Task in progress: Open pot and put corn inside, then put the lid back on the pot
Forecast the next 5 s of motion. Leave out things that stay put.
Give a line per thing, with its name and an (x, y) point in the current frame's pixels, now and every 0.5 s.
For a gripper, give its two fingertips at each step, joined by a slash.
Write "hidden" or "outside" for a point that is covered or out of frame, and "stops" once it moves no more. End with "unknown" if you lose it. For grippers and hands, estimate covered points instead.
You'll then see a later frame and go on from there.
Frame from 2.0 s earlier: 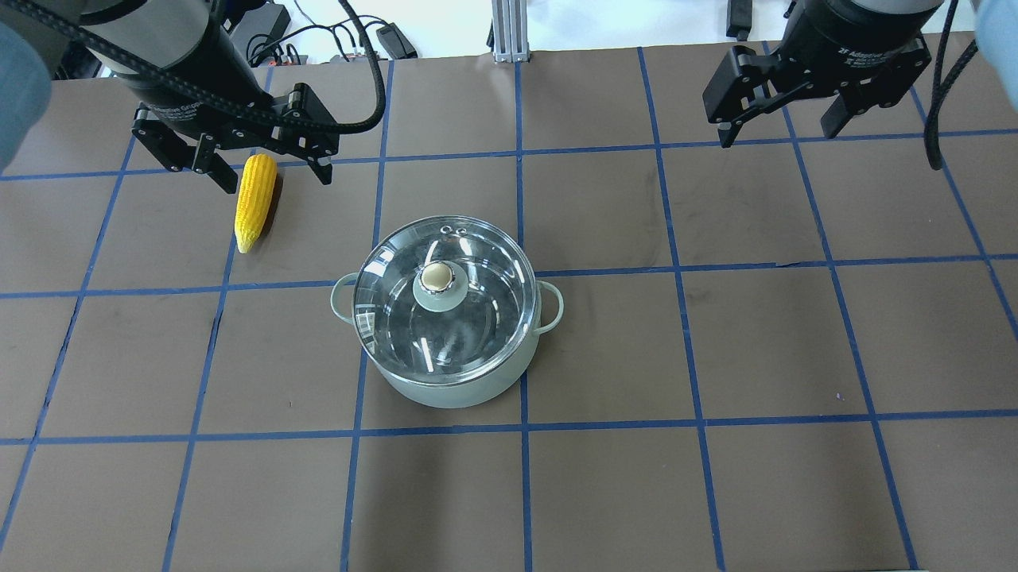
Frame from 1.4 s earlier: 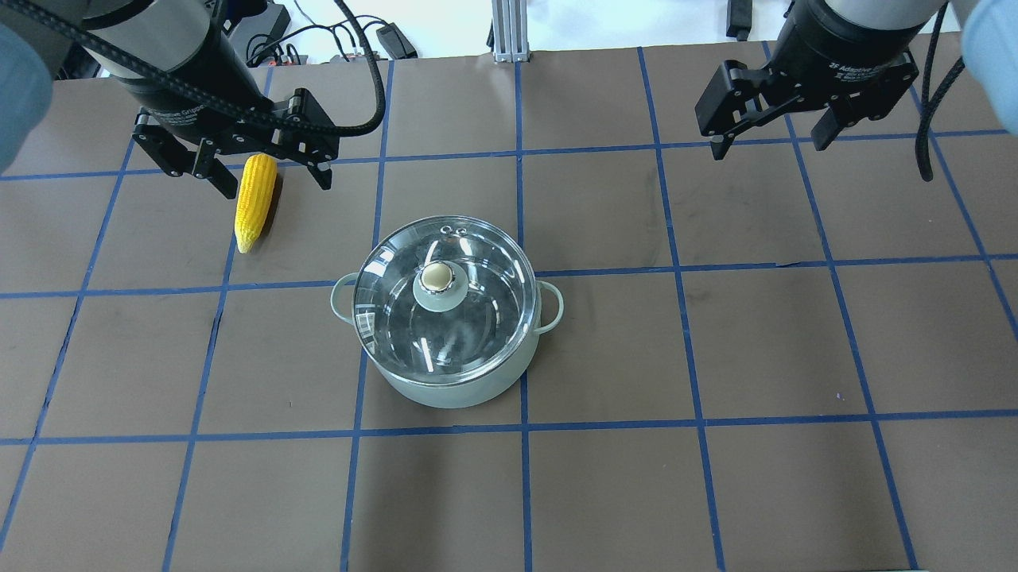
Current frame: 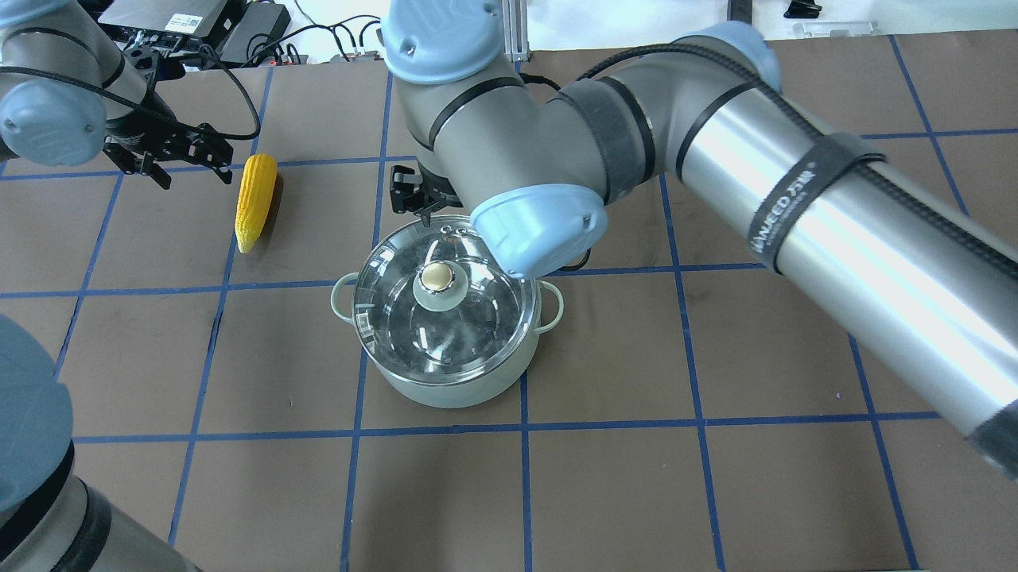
yellow corn cob: (254, 202) (254, 202) (254, 202) (254, 202) (254, 202) (248, 191) (240, 180) (281, 166) (324, 157) (396, 228) (416, 269)
glass pot lid with knob: (445, 299) (445, 299) (445, 299) (445, 299) (445, 299) (532, 257) (627, 212) (702, 214) (771, 216) (772, 223) (773, 228)
robot's left gripper: (172, 184)/(228, 179) (197, 193)/(248, 191) (209, 205)/(258, 202) (222, 206)/(269, 202) (230, 210)/(276, 206) (250, 206)/(275, 203) (235, 185)/(258, 183) (250, 156)/(270, 154) (322, 161)/(345, 160) (392, 236)/(415, 237) (423, 283)/(445, 286)
robot's right gripper: (438, 212)/(512, 214) (410, 243)/(479, 246) (412, 265)/(474, 263) (425, 273)/(467, 271) (428, 273)/(463, 271) (445, 245)/(483, 244) (594, 177)/(640, 176) (741, 166)/(792, 163) (753, 175)/(805, 170) (754, 181)/(805, 176) (753, 186)/(805, 181)

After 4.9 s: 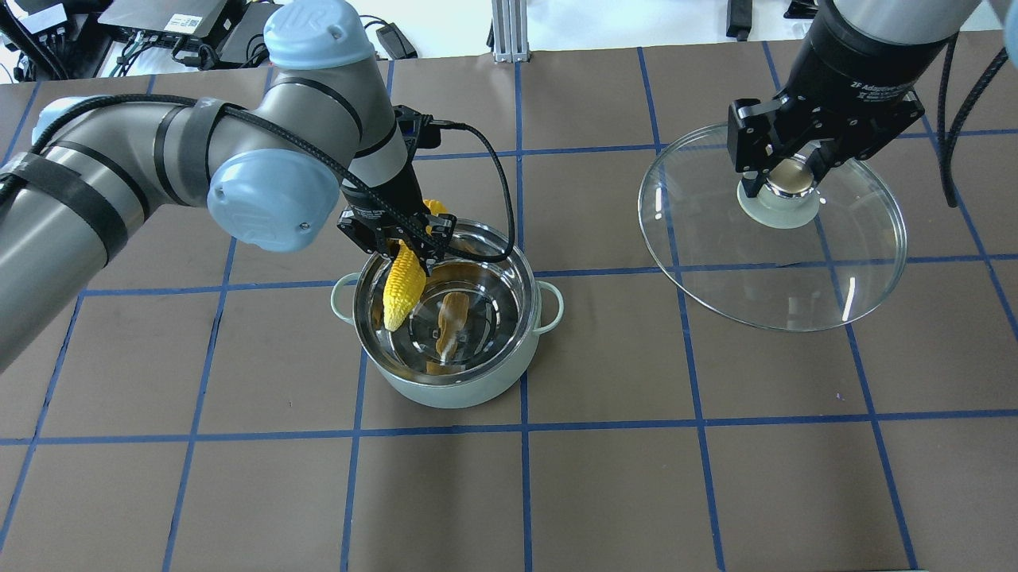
yellow corn cob: (412, 265) (444, 294) (449, 300) (455, 305) stops
glass pot lid with knob: (773, 227) (773, 232) (771, 230) (769, 229) (757, 224) (660, 224) (516, 253) (444, 273) (445, 284) (445, 294) (445, 296)
robot's left gripper: (418, 280)/(441, 282) (437, 294)/(458, 298) (417, 284)/(466, 294) (370, 234)/(437, 246) (274, 163)/(349, 165) (173, 143)/(254, 141) (157, 142)/(240, 138) (166, 137)/(249, 128) stops
robot's right gripper: (754, 185)/(805, 180) (753, 190)/(805, 185) (752, 191)/(804, 186) (751, 191)/(803, 186) (744, 183)/(796, 178) (610, 172)/(657, 166) (466, 213)/(507, 213) (422, 236)/(460, 238) (425, 247)/(462, 248) (429, 259)/(465, 260) (427, 261)/(463, 263)

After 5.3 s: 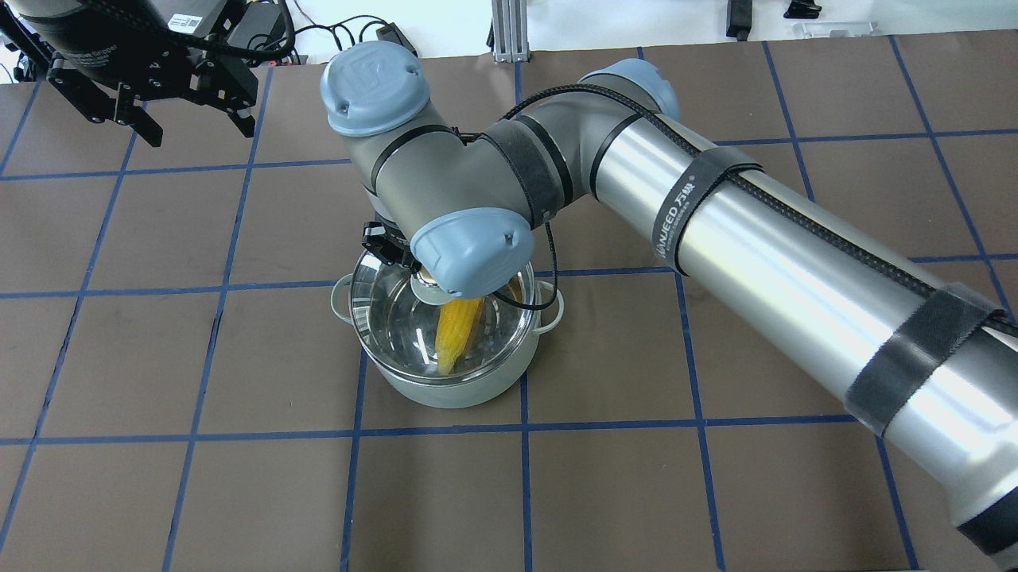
robot's right gripper: (426, 265)/(462, 267) (427, 267)/(463, 268) (428, 269)/(464, 270) (428, 270)/(463, 271) (428, 270)/(463, 271) (421, 270)/(471, 272) (415, 257)/(485, 259) (500, 206)/(581, 205) (664, 150)/(757, 152) (692, 167)/(787, 169) (692, 170)/(787, 172)

